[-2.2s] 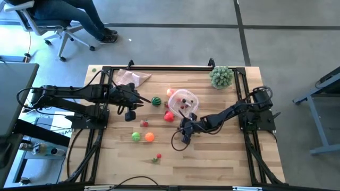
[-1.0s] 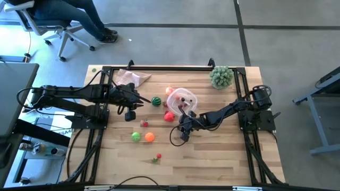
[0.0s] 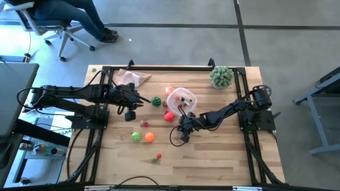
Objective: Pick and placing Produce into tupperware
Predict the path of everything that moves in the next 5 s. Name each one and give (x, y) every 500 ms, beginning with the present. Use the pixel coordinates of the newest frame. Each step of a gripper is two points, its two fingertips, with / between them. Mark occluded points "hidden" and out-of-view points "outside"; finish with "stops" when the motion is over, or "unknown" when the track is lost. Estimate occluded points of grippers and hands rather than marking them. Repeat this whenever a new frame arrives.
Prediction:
robot's right gripper: (178, 130)/(178, 129) (170, 127)/(171, 126) (178, 101)/(178, 100) (187, 100)/(188, 99) (188, 103)/(189, 102) (188, 103)/(188, 102) (188, 104)/(189, 102) (186, 104)/(187, 102) (193, 90)/(194, 88) (211, 108)/(211, 106) (209, 107)/(210, 106)

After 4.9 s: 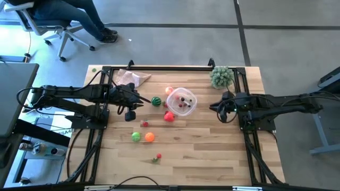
robot's left gripper: (143, 104)/(143, 105) (145, 102)/(145, 104) (146, 102)/(146, 104) (152, 98)/(152, 100) (153, 98)/(154, 100) (158, 88)/(158, 90) (162, 94)/(163, 95) (166, 93)/(167, 94) (166, 97)/(167, 98) (168, 103)/(168, 104) (169, 106)/(170, 107)

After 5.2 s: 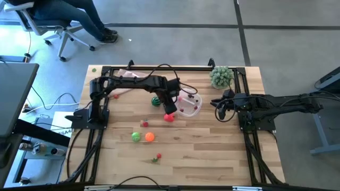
robot's left gripper: (170, 104)/(171, 105) (166, 107)/(166, 109) (162, 114)/(162, 115) (163, 114)/(163, 119) (167, 112)/(168, 120) (168, 113)/(169, 123) (170, 113)/(171, 123) stops

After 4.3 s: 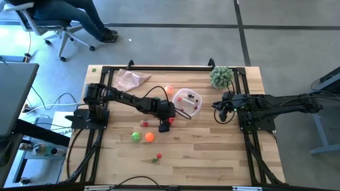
red toy pomegranate: (169, 119) (169, 119) (169, 119) (169, 119) (172, 118) (175, 116) (186, 107) (189, 96) (189, 101) (190, 103) (191, 105)
robot's left gripper: (171, 115)/(171, 125) (170, 115)/(170, 124) (171, 115)/(171, 124) (171, 115)/(171, 124) (171, 115)/(171, 124) (175, 114)/(175, 123) (190, 98)/(190, 107) (190, 94)/(191, 103) (188, 98)/(189, 107) (188, 98)/(189, 107) (186, 96)/(187, 106)

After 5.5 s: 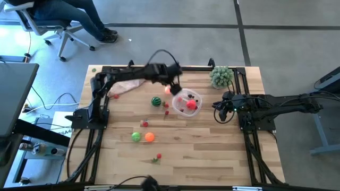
toy peach: (168, 90) (168, 90) (168, 90) (168, 90) (169, 90) (169, 90) (171, 88) (172, 85) (174, 84) (176, 83) (177, 82)
robot's left gripper: (168, 78)/(175, 85) (162, 80)/(171, 82) (162, 83)/(172, 83) (167, 86)/(176, 87) (172, 88)/(181, 90) (168, 87)/(177, 89) (167, 87)/(176, 88) (166, 86)/(175, 87) (170, 84)/(179, 85) (172, 84)/(180, 85) (174, 84)/(183, 85)

